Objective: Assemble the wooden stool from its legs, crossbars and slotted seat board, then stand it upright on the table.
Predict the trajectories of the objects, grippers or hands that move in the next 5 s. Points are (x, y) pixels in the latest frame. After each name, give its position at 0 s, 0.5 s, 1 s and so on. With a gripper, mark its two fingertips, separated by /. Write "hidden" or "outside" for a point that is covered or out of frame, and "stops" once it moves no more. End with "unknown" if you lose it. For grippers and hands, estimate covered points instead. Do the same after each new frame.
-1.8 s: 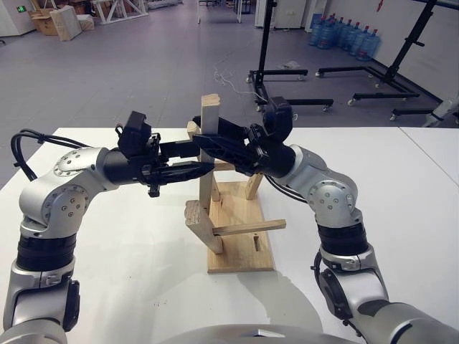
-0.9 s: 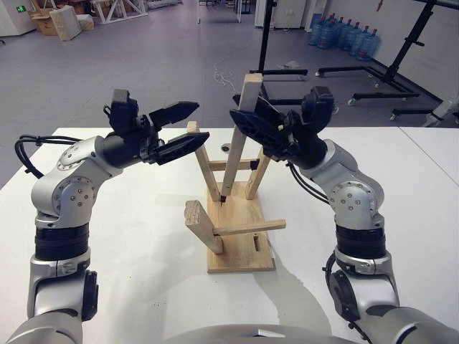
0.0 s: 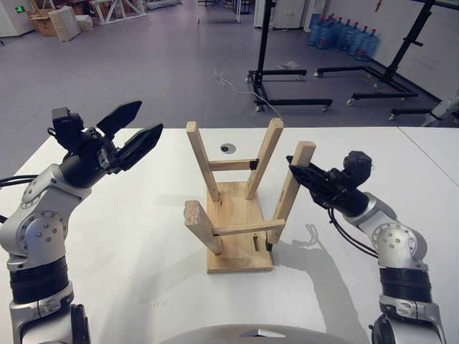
wooden stool leg: (288, 193) (284, 208) (285, 206) (285, 209) (285, 212) (285, 214) (285, 214) (284, 215) (284, 215) stops
left gripper: (142, 102)/(163, 125) (136, 107)/(154, 125) (139, 110)/(158, 130) (138, 112)/(157, 134) (137, 114)/(157, 138) (139, 118)/(159, 143) (155, 126)/(174, 154) (171, 134)/(190, 164) (181, 136)/(200, 168) (180, 131)/(201, 163) (178, 129)/(200, 159)
right gripper: (286, 157)/(289, 166) (283, 169)/(286, 177) (287, 171)/(290, 183) (285, 177)/(289, 193) (284, 184)/(287, 202) (282, 190)/(286, 210) (281, 191)/(285, 212) (280, 192)/(283, 213) (280, 192)/(283, 214) (280, 193)/(282, 215) (277, 195)/(279, 219)

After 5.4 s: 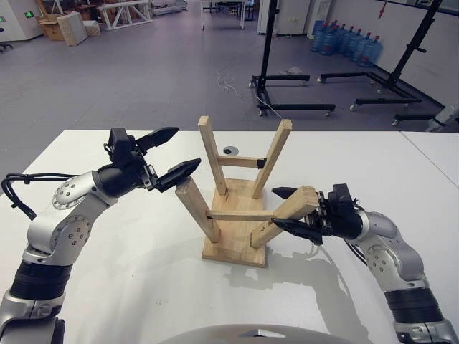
wooden stool leg: (283, 217) (294, 213) (294, 204) (298, 193) (301, 185) stops
wooden stool with slotted seat: (239, 202) (248, 199) (248, 196) (250, 191) stops
left gripper: (179, 128)/(202, 159) (189, 133)/(214, 161) (194, 136)/(219, 165) (190, 154)/(216, 173) (187, 166)/(214, 178) (183, 154)/(213, 169) (179, 141)/(212, 159) (175, 131)/(211, 152) (173, 132)/(209, 152) (173, 134)/(209, 154) (176, 138)/(211, 159)
right gripper: (271, 190)/(271, 219) (273, 201)/(275, 235) (287, 186)/(283, 215) (310, 149)/(297, 174) (329, 116)/(309, 140) (337, 108)/(311, 134) (345, 99)/(314, 128) (350, 90)/(313, 122) (344, 80)/(300, 116) (332, 87)/(289, 124) (311, 119)/(280, 150)

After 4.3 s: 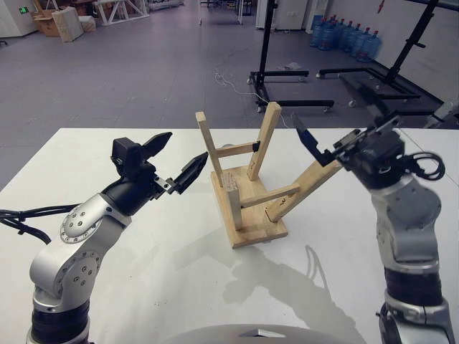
wooden stool leg: (303, 188) (302, 188) (301, 188) (298, 185) (291, 179) (290, 175) (290, 175) (287, 178) (281, 183) (272, 183) (259, 185)
wooden stool with slotted seat: (251, 188) (251, 188) (250, 188) (248, 186) (243, 183) (243, 180) (242, 180) (241, 181) (238, 181) (233, 179) (225, 176)
left gripper: (172, 133)/(208, 152) (175, 136)/(210, 157) (178, 140)/(212, 161) (177, 139)/(212, 160) (173, 133)/(210, 155) (193, 134)/(228, 163) (213, 139)/(244, 171) (223, 144)/(250, 173) (227, 148)/(252, 177) (214, 137)/(239, 165) (185, 101)/(214, 125)
right gripper: (340, 75)/(293, 113) (319, 106)/(283, 140) (299, 138)/(274, 166) (287, 150)/(268, 176) (282, 149)/(264, 176) (337, 92)/(304, 112) (352, 85)/(317, 96) (321, 128)/(297, 134) (315, 134)/(287, 140) (308, 128)/(279, 138) (312, 97)/(284, 106)

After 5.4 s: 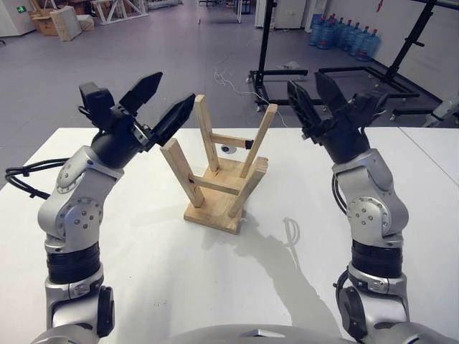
wooden stool leg: (248, 188) (248, 188) (248, 188) (226, 197) (193, 210) (189, 210) (189, 210) (189, 210) (180, 201) (178, 202) (180, 213)
wooden stool with slotted seat: (218, 174) (218, 174) (218, 174) (219, 179) (222, 186) (223, 186) (223, 186) (223, 186) (222, 185) (224, 190) (230, 218)
left gripper: (162, 72)/(194, 94) (187, 101)/(214, 118) (167, 97)/(196, 112) (137, 139)/(167, 150) (131, 173)/(161, 177) (138, 182)/(167, 192) (160, 202)/(182, 227) (180, 204)/(200, 231) (187, 206)/(201, 221) (188, 211)/(198, 221) (191, 228)/(199, 238)
right gripper: (316, 72)/(288, 80) (280, 105)/(257, 119) (280, 116)/(257, 128) (249, 148)/(229, 173) (234, 140)/(221, 182) (257, 125)/(247, 166) (269, 175)/(264, 203) (264, 189)/(256, 212) (258, 198)/(248, 213) (258, 206)/(249, 219) (263, 226)/(261, 235)

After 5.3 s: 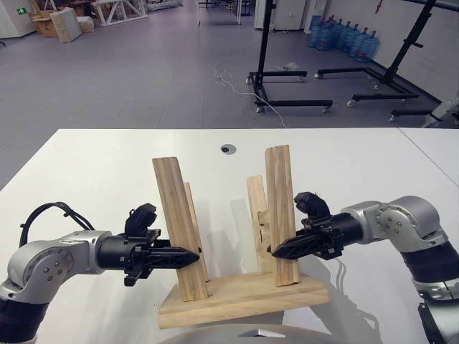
wooden stool leg: (180, 229) (184, 217) (191, 213) (195, 212) (195, 211) (197, 209) (201, 206) (193, 191) (195, 188) (198, 188) (198, 180)
wooden stool with slotted seat: (235, 251) (232, 245) (237, 241) (241, 241) (241, 242) (242, 240) (245, 237) (234, 220) (236, 217) (239, 217) (243, 214)
left gripper: (191, 247)/(200, 257) (204, 230)/(202, 237) (190, 229)/(190, 237) (162, 237)/(164, 251) (157, 256)/(161, 283) (170, 263)/(176, 295) (182, 258)/(189, 290) (181, 249)/(189, 278) (183, 247)/(191, 276) (188, 244)/(193, 268) (187, 235)/(193, 252)
right gripper: (268, 249)/(273, 254) (263, 246)/(268, 249) (287, 229)/(288, 236) (306, 238)/(307, 249) (304, 256)/(308, 281) (301, 264)/(306, 294) (305, 268)/(308, 297) (293, 247)/(292, 272) (295, 245)/(293, 270) (288, 248)/(283, 269) (298, 237)/(293, 252)

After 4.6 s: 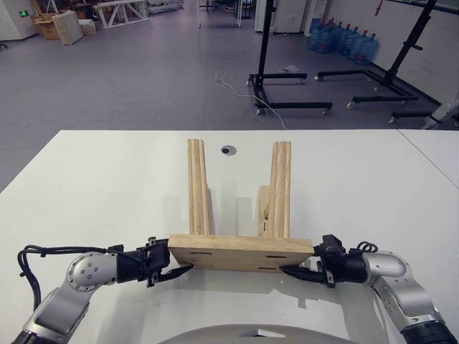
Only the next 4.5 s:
wooden stool leg: (198, 188) (198, 178) (199, 167) hidden hidden hidden hidden hidden hidden hidden
wooden stool with slotted seat: (240, 217) (244, 213) (249, 209) (256, 202) (248, 211) (245, 214) (243, 201) (236, 171) (232, 152) (229, 143)
left gripper: (189, 244)/(194, 266) (187, 232)/(193, 249) (184, 221)/(192, 232) (183, 210)/(189, 206) (166, 183)/(165, 178) (164, 213)/(164, 225) (173, 231)/(178, 253) (190, 206)/(204, 224) (187, 178)/(208, 193) (173, 153)/(202, 166)
right gripper: (285, 249)/(280, 268) (302, 234)/(296, 248) (318, 220)/(313, 228) (330, 211)/(328, 209) (318, 192)/(314, 171) (325, 217)/(314, 211) (316, 229)/(303, 236) (272, 203)/(268, 209) (260, 172)/(254, 180) (268, 146)/(253, 157)

